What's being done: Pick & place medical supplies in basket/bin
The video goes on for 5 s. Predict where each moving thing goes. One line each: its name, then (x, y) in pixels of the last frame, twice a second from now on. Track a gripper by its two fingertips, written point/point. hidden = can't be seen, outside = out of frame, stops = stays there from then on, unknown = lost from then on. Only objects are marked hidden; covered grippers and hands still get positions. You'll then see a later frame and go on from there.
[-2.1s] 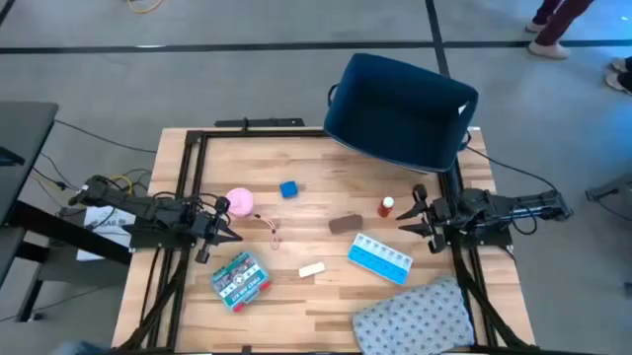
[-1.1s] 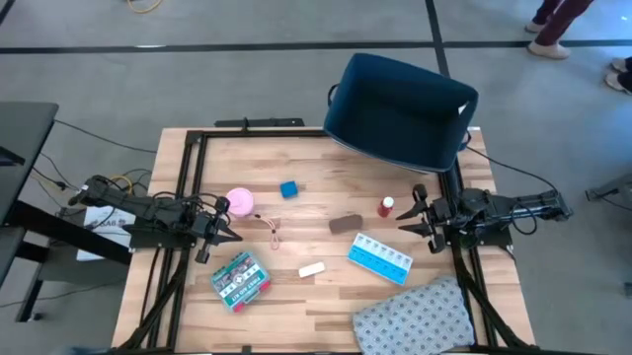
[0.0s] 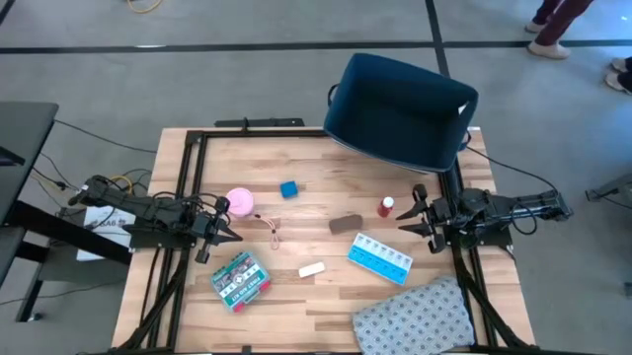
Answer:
red bottle with white cap: (385, 207) (385, 207) (385, 207) (385, 207) (385, 207) (385, 207) (385, 207) (385, 207) (387, 204) (396, 179) (405, 154)
robot's left gripper: (242, 240)/(242, 240) (242, 240)/(242, 240) (242, 240)/(242, 240) (234, 232)/(234, 232) (233, 212)/(233, 212) (236, 205)/(236, 205) (238, 197)/(238, 199) stops
robot's right gripper: (398, 227)/(396, 220) (398, 227)/(396, 220) (398, 227)/(396, 220) (398, 227)/(396, 220) (405, 221)/(403, 213) (408, 210)/(407, 202) (392, 214)/(391, 202) (382, 207)/(386, 193) (382, 203)/(388, 191) (382, 202)/(385, 197) (399, 170)/(402, 160)

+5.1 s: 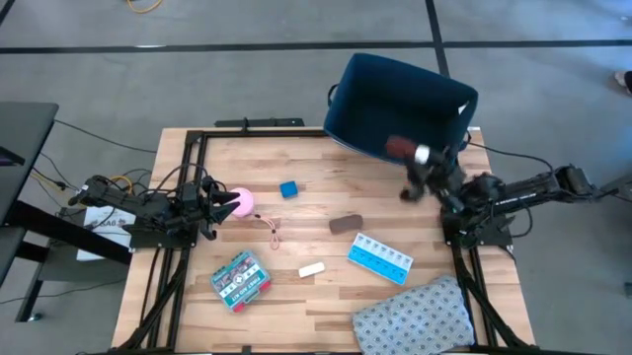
red bottle with white cap: (407, 149) (401, 120) hidden hidden hidden hidden (387, 149) hidden hidden hidden hidden
brown bandage roll: (346, 224) (346, 224) (346, 224) (346, 224) (346, 224) (346, 224) hidden hidden hidden (340, 163) (365, 137)
robot's right gripper: (406, 145)/(413, 137) (394, 116)/(401, 111) (375, 123)/(382, 119) (366, 121)/(377, 112) (364, 120)/(373, 105) (353, 215)/(350, 200) (341, 237)/(340, 225) (344, 231)/(344, 220) (342, 221)/(342, 215) (368, 142)/(371, 135) (398, 102)/(402, 96)

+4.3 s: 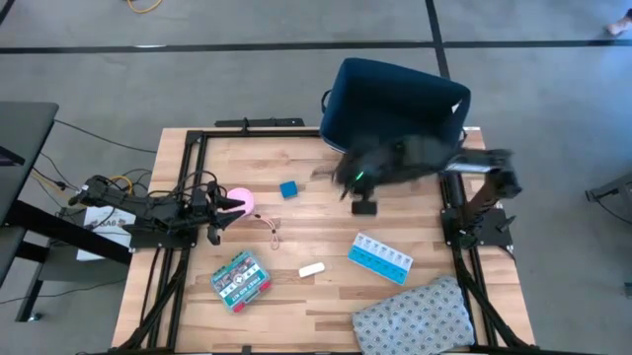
brown bandage roll: (330, 173) (355, 148) (380, 122) (384, 118) (380, 129) (371, 148) stops
robot's left gripper: (245, 203)/(245, 211) (245, 203)/(245, 211) (245, 203)/(245, 211) (245, 203)/(245, 211) (246, 205)/(246, 212) (242, 194)/(244, 200) (224, 173)/(225, 180) (246, 170)/(248, 179) (293, 201)/(297, 208) (304, 196)/(307, 204) (290, 181)/(294, 192)
robot's right gripper: (347, 180)/(347, 172) (392, 113)/(396, 106) (392, 104)/(397, 99) (376, 123)/(379, 118) (376, 130)/(382, 122) (378, 121)/(384, 109) (395, 113)/(403, 100) (424, 138)/(429, 124) (422, 160)/(426, 148) (418, 164)/(423, 152) (419, 164)/(423, 152)

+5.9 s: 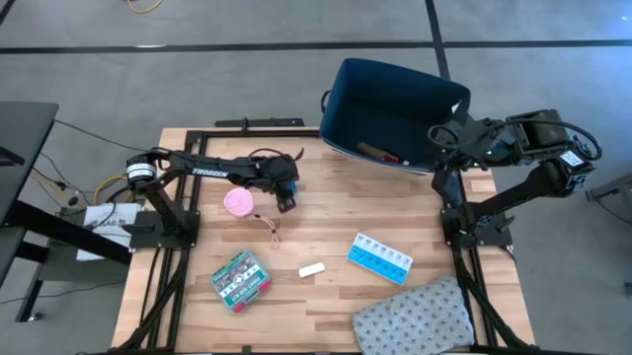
small blue bandage roll: (289, 187) (311, 181) (333, 174) (355, 154) (373, 120) (370, 130) (374, 152) stops
robot's left gripper: (288, 184)/(292, 193) (284, 177)/(287, 185) (304, 196)/(305, 199) (355, 151)/(356, 156) (372, 117)/(374, 121) (367, 121)/(372, 130) (367, 125)/(371, 135) (319, 228)/(319, 240) (309, 259)/(310, 271) (307, 266)/(309, 276) (319, 267)/(319, 268)
robot's right gripper: (418, 164)/(423, 152) (418, 164)/(423, 152) (418, 164)/(423, 152) (417, 164)/(421, 153) (408, 168)/(412, 156) stops

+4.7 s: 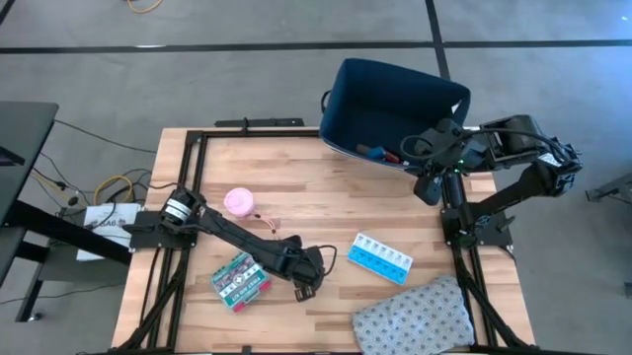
white gauze roll: hidden hidden (357, 111) (357, 116) (357, 134) (355, 142) stops
robot's left gripper: (307, 266)/(309, 275) (331, 234)/(332, 237) (361, 129)/(362, 131) (352, 118)/(356, 124) (350, 119)/(355, 128) (324, 107)/(330, 117) (286, 159)/(293, 169) (279, 206)/(284, 218) (250, 227)/(252, 233) (249, 222)/(252, 226) (251, 222)/(254, 226)
robot's right gripper: (406, 170)/(410, 159) (406, 167)/(411, 156) (409, 147)/(416, 137) (406, 148)/(412, 139) (400, 152)/(406, 142) (392, 154)/(397, 144) (387, 175)/(390, 166) (360, 210)/(360, 200) (362, 188)/(363, 179) (320, 216)/(320, 207) (291, 217)/(291, 209)

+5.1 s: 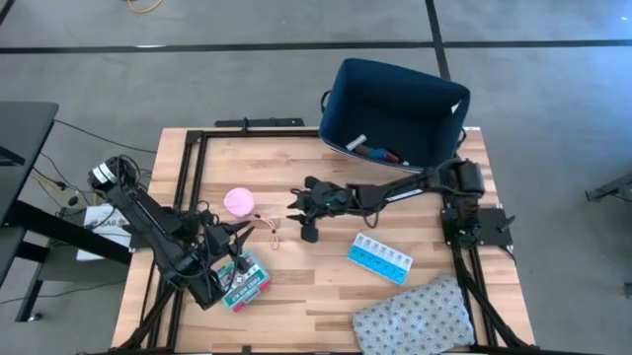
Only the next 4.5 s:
robot's right gripper: (286, 216)/(287, 208) (265, 223)/(266, 213) (258, 220)/(260, 209) (257, 219)/(258, 212) (257, 221)/(257, 221) (262, 236)/(262, 236) (264, 235)/(264, 227) (264, 230)/(265, 220) stops

